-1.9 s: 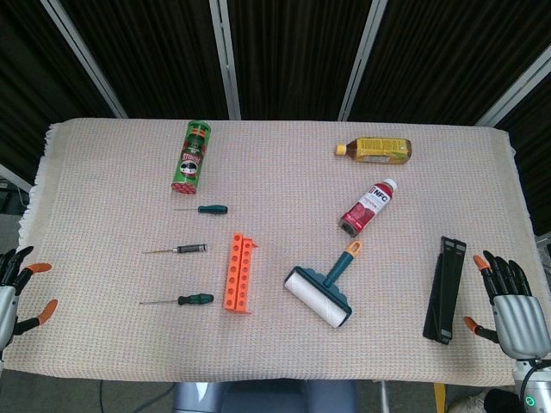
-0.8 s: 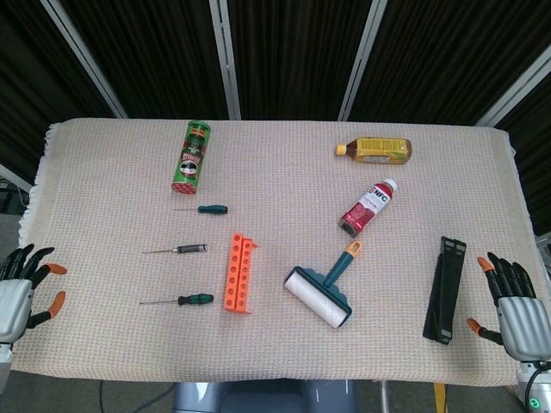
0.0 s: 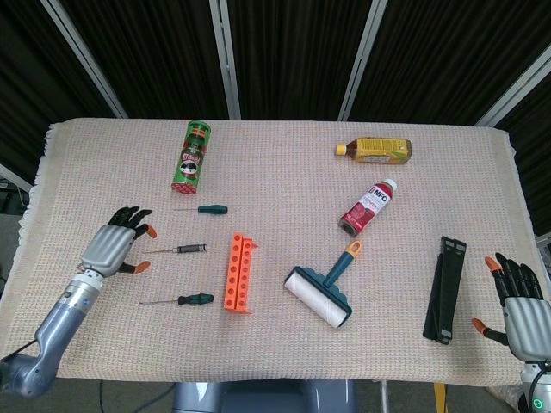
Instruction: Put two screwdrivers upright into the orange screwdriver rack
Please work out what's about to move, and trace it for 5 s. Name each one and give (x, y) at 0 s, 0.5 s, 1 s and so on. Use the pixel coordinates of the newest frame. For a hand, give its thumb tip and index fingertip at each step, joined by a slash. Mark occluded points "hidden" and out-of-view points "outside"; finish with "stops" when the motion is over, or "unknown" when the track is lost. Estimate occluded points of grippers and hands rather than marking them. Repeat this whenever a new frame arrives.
black and silver screwdriver: (176, 250) (176, 250) (176, 250) (176, 250) (176, 249) (182, 243) (200, 230) (220, 221) (232, 219) (234, 220) (237, 219)
left robot hand: (149, 262)/(155, 237) (184, 251)/(190, 234) (194, 257)/(198, 242) (197, 251)/(200, 241) (200, 251)/(203, 243) (201, 244)/(204, 235) (206, 227)/(210, 217) (219, 218)/(224, 207) (231, 214)/(235, 203) (233, 216)/(238, 205) (235, 215)/(241, 204)
right robot hand: (473, 320)/(486, 257) (476, 318)/(490, 257) (479, 320)/(494, 258) (480, 322)/(496, 260) (482, 323)/(499, 261) (483, 323)/(500, 261) (484, 323)/(501, 261) (480, 322)/(498, 260) (482, 320)/(500, 259) stops

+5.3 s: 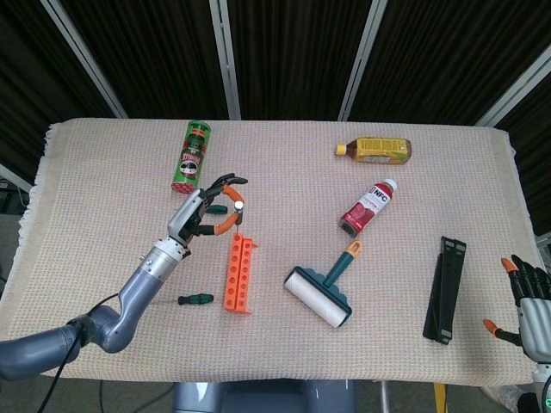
black and silver screwdriver: (238, 218) (237, 220) (236, 227) (236, 232) (237, 234) stops
left robot hand: (237, 214)/(242, 203) (235, 216)/(240, 205) (234, 222)/(239, 212) (234, 228)/(238, 218) (235, 229)/(240, 220) (236, 229)/(241, 220) (237, 231)/(241, 222) (237, 234)/(240, 225) (238, 236)/(242, 227) (238, 235)/(241, 225) (237, 235)/(241, 217)

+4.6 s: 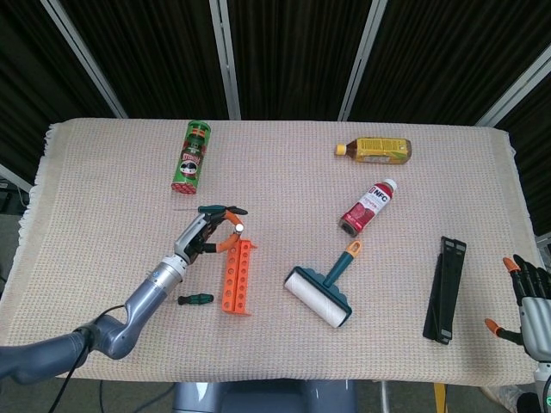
left robot hand: (238, 235)/(240, 225) (237, 235)/(242, 215) (234, 234)/(241, 206) (224, 228)/(236, 200) (232, 238)/(242, 198) (236, 240)/(250, 202) (244, 243)/(257, 209) (251, 241)/(263, 224) (250, 234)/(259, 239) (243, 230)/(255, 242) (240, 228)/(256, 237)
right robot hand: (486, 319)/(504, 258) (485, 319)/(504, 258) (485, 319)/(504, 257) (485, 319)/(504, 258) (487, 321)/(506, 259) (489, 323)/(510, 261) (491, 324)/(512, 263) (493, 325)/(516, 264) stops

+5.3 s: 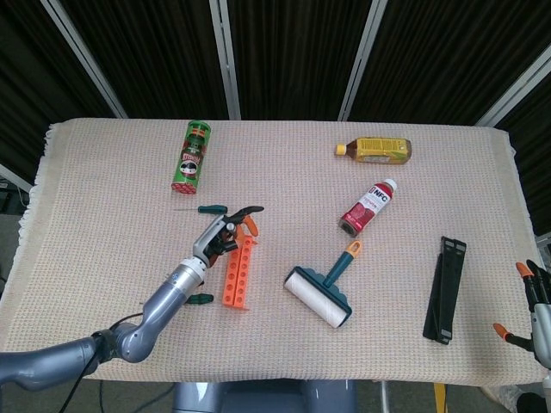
left robot hand: (238, 226)/(257, 235) (233, 224)/(251, 231) (235, 223)/(252, 228) (232, 218)/(249, 222) (229, 212)/(247, 216) (231, 206)/(248, 209) (240, 210)/(257, 214) (241, 223)/(258, 227) (235, 219)/(253, 221) (241, 232)/(246, 194) (207, 215)/(220, 180)

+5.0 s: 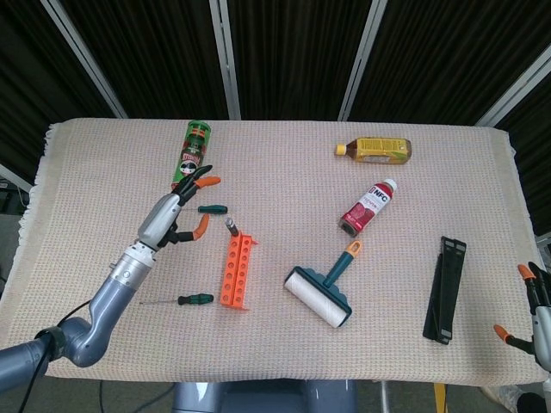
green and black screwdriver: (178, 300) (178, 300) (178, 300) (178, 300) (179, 299) (179, 301) (179, 302) (179, 303) (180, 299) (187, 284) (202, 282)
left robot hand: (207, 215)/(220, 180) (171, 250)/(176, 227) (164, 291)/(172, 264) (183, 304)/(190, 283) (194, 302)/(201, 289) (199, 303)/(206, 291) (199, 306)/(205, 291) (197, 306)/(202, 293) (197, 303)/(202, 292) (198, 287)/(202, 274) (204, 284)/(211, 269)
right robot hand: (495, 325)/(519, 265) (488, 324)/(511, 263) (486, 324)/(506, 262) (485, 324)/(506, 263) (488, 325)/(510, 264) (491, 327)/(513, 266) (492, 327)/(515, 267) stops

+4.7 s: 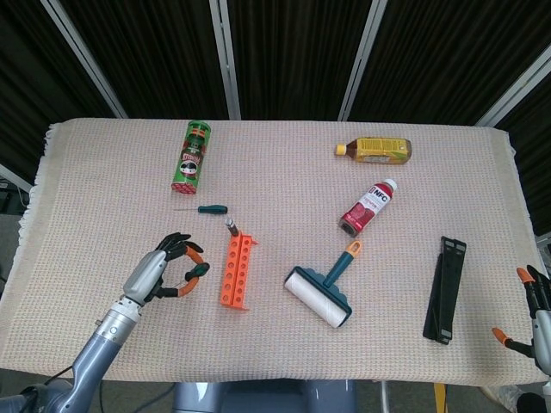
green and black screwdriver: (191, 276) (209, 287) (215, 277) (221, 269) (226, 269) (229, 270) (232, 272) (232, 279) (230, 285) (226, 286) (225, 286)
left robot hand: (197, 278)/(202, 264) (209, 288)/(216, 272) (212, 280)/(221, 263) (219, 271)/(227, 255) (224, 271)/(233, 255) (227, 271)/(235, 255) (230, 274)/(237, 258) (230, 280)/(237, 265) (229, 287)/(236, 272) (223, 288)/(231, 274) (221, 288)/(229, 274)

